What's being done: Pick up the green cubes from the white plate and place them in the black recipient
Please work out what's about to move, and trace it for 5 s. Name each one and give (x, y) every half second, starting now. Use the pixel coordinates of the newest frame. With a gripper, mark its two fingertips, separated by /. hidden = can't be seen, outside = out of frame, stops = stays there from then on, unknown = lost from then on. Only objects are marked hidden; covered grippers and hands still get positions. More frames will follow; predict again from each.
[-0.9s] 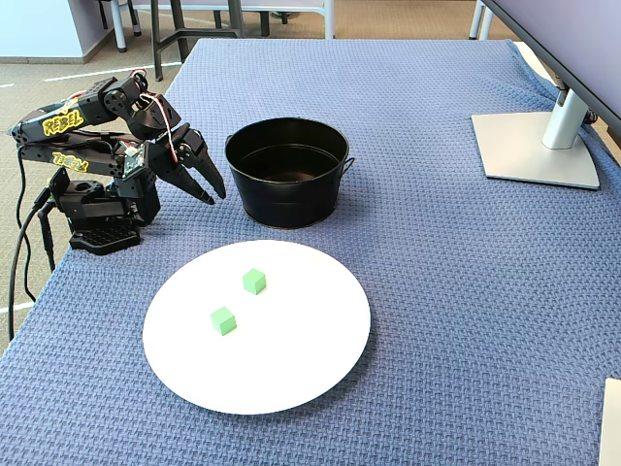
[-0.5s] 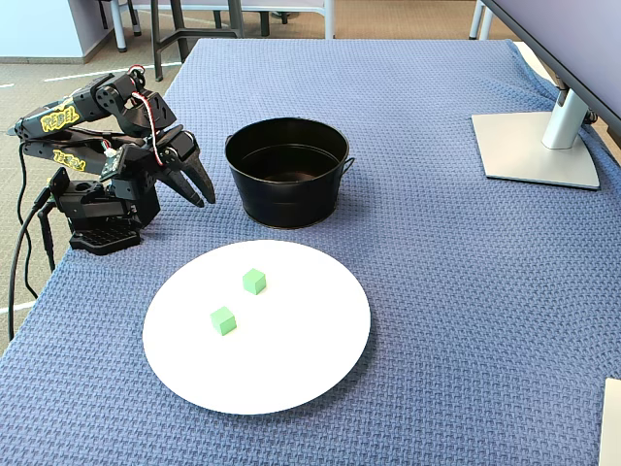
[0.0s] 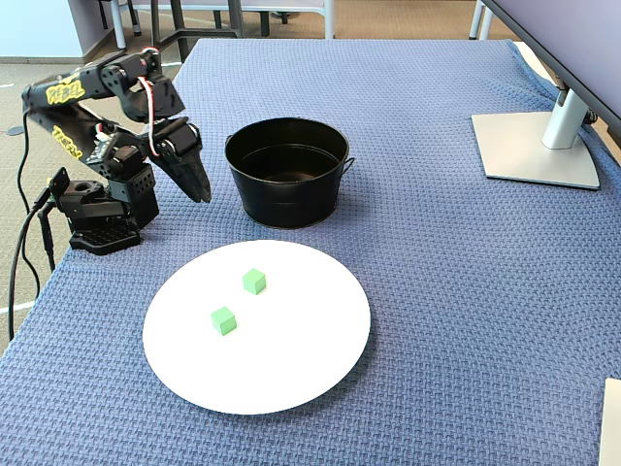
green cube: (254, 282) (254, 282) (254, 282) (254, 273) (253, 232) (251, 192) (250, 167) hidden hidden hidden hidden
gripper: (202, 205)/(202, 205) (219, 238)/(227, 242) (236, 263)/(245, 270) (245, 279)/(256, 286) (246, 284)/(249, 285) (233, 239)/(236, 241) (275, 149)/(278, 149) (284, 142)/(300, 139) (243, 224)/(244, 224) (216, 287)/(219, 293) (205, 306)/(218, 322)

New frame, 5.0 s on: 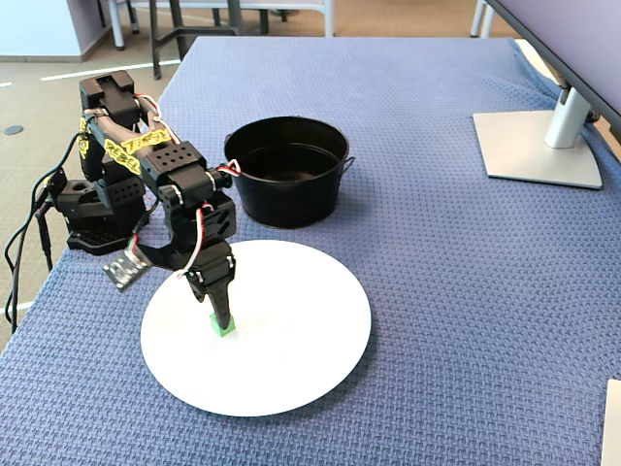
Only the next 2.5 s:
green cube: (223, 321) (213, 313) (219, 250) (262, 156) hidden (313, 184)
gripper: (205, 306)/(218, 322) (207, 311)/(210, 314) (209, 264)/(211, 265) (267, 151)/(270, 150) (267, 150)/(283, 143) (208, 144)/(208, 143)

